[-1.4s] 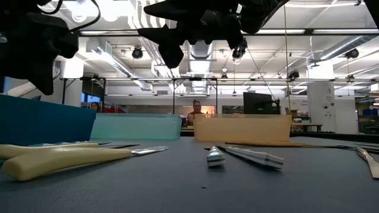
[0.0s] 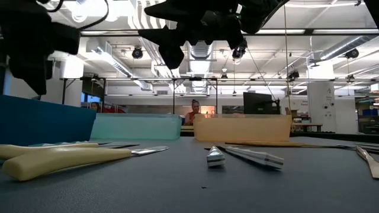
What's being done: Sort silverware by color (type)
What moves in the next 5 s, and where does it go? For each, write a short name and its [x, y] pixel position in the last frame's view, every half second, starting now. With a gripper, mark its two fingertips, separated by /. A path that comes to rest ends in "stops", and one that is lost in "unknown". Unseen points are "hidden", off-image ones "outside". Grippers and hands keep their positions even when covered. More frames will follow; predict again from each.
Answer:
robot's left gripper: [42, 92]/[41, 90] [19, 118]/[19, 118] [9, 141]/[9, 141] [1, 141]/[1, 141] [7, 135]/[7, 135] [4, 133]/[4, 133] [11, 134]/[11, 134] [33, 106]/[33, 106] [109, 26]/[109, 26] outside outside
robot's right gripper: [146, 14]/[141, 32] [147, 16]/[141, 34] [147, 16]/[141, 34] [147, 17]/[141, 35] [147, 14]/[141, 33] [147, 14]/[141, 32] [147, 14]/[141, 32] [151, 4]/[146, 25] [161, 16]/[164, 37] [177, 28]/[185, 44] [201, 44]/[212, 56]

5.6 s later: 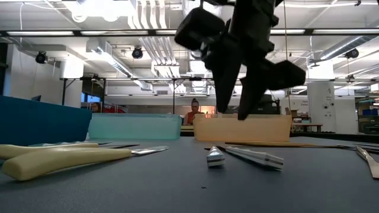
silver table knife: [249, 156] [249, 156] [248, 156] [248, 156] [249, 156] [252, 155] [260, 154] [264, 153] [262, 120] [222, 75] [177, 55]
robot's right gripper: [226, 114]/[242, 120] [223, 144]/[240, 147] [234, 144]/[249, 146] [229, 146]/[244, 147] [232, 165]/[247, 165] [235, 169]/[249, 168] [243, 170]/[256, 169] [252, 170]/[253, 170] [241, 122]/[241, 122] [208, 65]/[208, 66] [167, 40]/[167, 41]

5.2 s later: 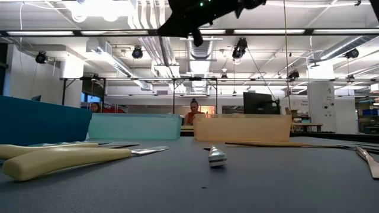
silver table knife: [164, 51] [157, 64] [150, 76] [145, 92] [146, 104] [150, 107] [152, 109] [152, 109] [152, 110] [152, 110] hidden
robot's left gripper: outside outside [125, 1]/[125, 1] outside outside [119, 2]/[119, 2] [122, 6]/[122, 6] stops
robot's right gripper: [159, 33]/[159, 34] [158, 51]/[158, 51] [147, 57]/[147, 57] [140, 82]/[140, 82] [143, 97]/[143, 97] [148, 104]/[148, 104] [150, 106]/[150, 106] [152, 109]/[152, 109] stops

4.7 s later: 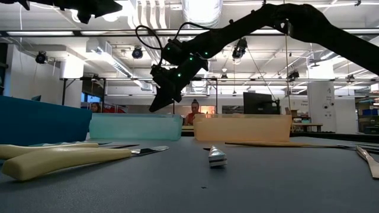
robot's left gripper: [122, 9]/[122, 9] [122, 10]/[122, 10] [128, 23]/[128, 23] [140, 41]/[140, 41] [142, 74]/[142, 74] [140, 99]/[140, 99] [139, 116]/[139, 116] [142, 128]/[142, 128] [144, 134]/[144, 134] [144, 133]/[144, 133] [148, 131]/[148, 131]
robot's right gripper: [152, 109]/[153, 109] [152, 109]/[153, 109] [156, 86]/[156, 86] [171, 47]/[171, 48] [190, 30]/[190, 31] [194, 29]/[194, 31] [190, 26]/[190, 27] [190, 29]/[190, 30] [191, 34]/[191, 35] stops

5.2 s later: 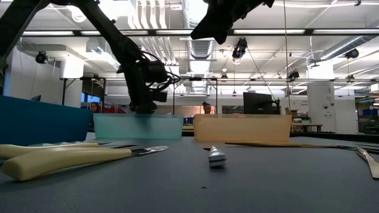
thin wooden-handled utensil: [283, 144] [283, 144] [283, 144] [283, 144] [283, 144] [283, 144] [283, 145] [284, 145] [284, 145] [277, 137] [269, 129]
robot's left gripper: [148, 131]/[148, 131] [154, 102]/[154, 102] [148, 66]/[148, 66] [141, 53]/[141, 53] [146, 56]/[146, 56] [149, 54]/[149, 54] [150, 52]/[150, 52] [150, 53]/[150, 53] [150, 53]/[150, 53] [150, 53]/[150, 53] [152, 50]/[152, 50]
robot's right gripper: [192, 36]/[192, 37] [193, 39]/[194, 40] [202, 45]/[202, 47] [225, 78]/[225, 80] [263, 120]/[263, 120] [248, 131]/[247, 131] [247, 134]/[243, 133] [246, 141]/[243, 140] [249, 153]/[246, 151] [247, 155]/[246, 155] [234, 134]/[234, 134]

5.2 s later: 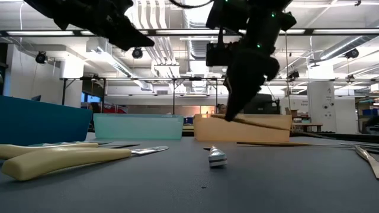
thin wooden-handled utensil: [266, 126] [238, 90] [228, 71] [231, 64] [234, 64] [237, 68] [240, 73] [253, 99] [265, 126] [270, 139] [271, 142]
robot's left gripper: [152, 43]/[152, 43] [154, 31]/[154, 31] [150, 46]/[150, 46] [145, 48]/[145, 48] [142, 47]/[142, 47] stops
robot's right gripper: [227, 117]/[227, 117] [199, 72]/[199, 72] [203, 39]/[203, 39] [208, 38]/[208, 39] [208, 40]/[208, 40] [208, 51]/[208, 51] [212, 55]/[212, 55] [231, 101]/[231, 101] [240, 132]/[240, 132] [239, 137]/[238, 137] [212, 80]/[212, 81]

